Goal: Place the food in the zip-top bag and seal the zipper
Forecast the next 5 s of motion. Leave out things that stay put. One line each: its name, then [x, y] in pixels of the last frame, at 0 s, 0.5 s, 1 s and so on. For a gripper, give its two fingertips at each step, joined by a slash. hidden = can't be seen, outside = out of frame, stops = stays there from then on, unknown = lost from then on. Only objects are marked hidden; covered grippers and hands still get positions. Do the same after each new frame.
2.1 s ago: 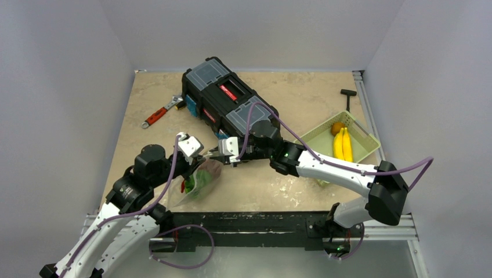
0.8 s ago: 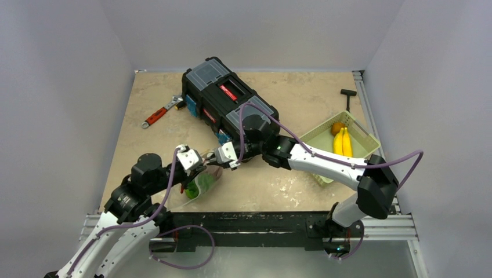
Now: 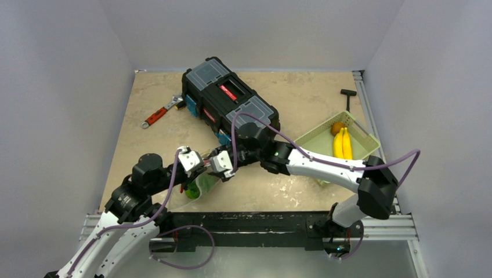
robot's right gripper: [208, 174]/[204, 163] [214, 164]/[214, 155] [211, 166]/[210, 159] [208, 166]/[208, 163] [206, 167]/[206, 166] [203, 172]/[202, 170] [218, 171]/[218, 156] [213, 162]/[214, 155] [209, 164]/[209, 162] stops

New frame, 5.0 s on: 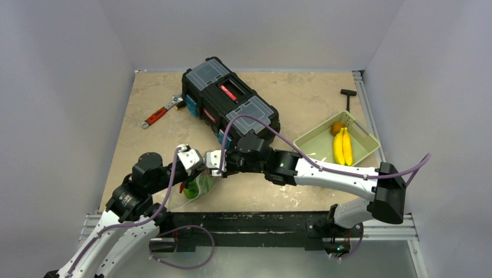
clear polka-dot zip-top bag with food: [198, 183] [198, 180] [199, 180] [199, 179] [201, 179] [204, 178] [205, 177] [205, 178] [205, 178] [212, 175] [218, 175]
robot's left gripper: [208, 166]/[208, 166] [203, 158]/[209, 168] [210, 155]/[212, 159] [210, 154]/[213, 158] [213, 157]/[213, 158] [214, 159]/[215, 160] [214, 159]/[215, 160] [214, 160]/[214, 161] [213, 158]/[214, 159] [215, 157]/[215, 158] [210, 157]/[211, 158]
robot's right gripper: [211, 161]/[211, 160] [210, 157]/[210, 157] [211, 157]/[211, 157] [212, 157]/[212, 157] [215, 156]/[215, 156] [245, 144]/[245, 144] [225, 164]/[228, 157] [215, 163]/[216, 158] [216, 155]/[216, 155] [241, 150]/[241, 150] [261, 144]/[261, 144]

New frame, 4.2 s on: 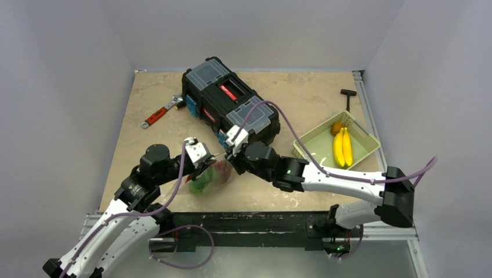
clear polka-dot zip-top bag with food: [209, 176] [215, 175] [221, 174] [227, 175] [226, 196] [227, 205] [224, 205] [206, 198] [193, 189] [195, 181] [198, 179]
robot's left gripper: [215, 158]/[215, 159] [214, 156]/[215, 157] [203, 159]/[204, 160] [188, 164]/[193, 170] [203, 158]/[212, 169] [210, 156]/[220, 163] [207, 155]/[217, 162] [198, 157]/[209, 165] [176, 156]/[190, 162] [159, 154]/[174, 158] [146, 150]/[169, 154]
robot's right gripper: [226, 155]/[226, 155] [253, 147]/[253, 147] [264, 144]/[264, 144] [270, 141]/[270, 141] [255, 153]/[262, 147] [249, 183]/[264, 177] [243, 199]/[259, 198] [220, 184]/[221, 183] [193, 155]/[193, 155] [183, 121]/[189, 118] [232, 131]/[254, 120]

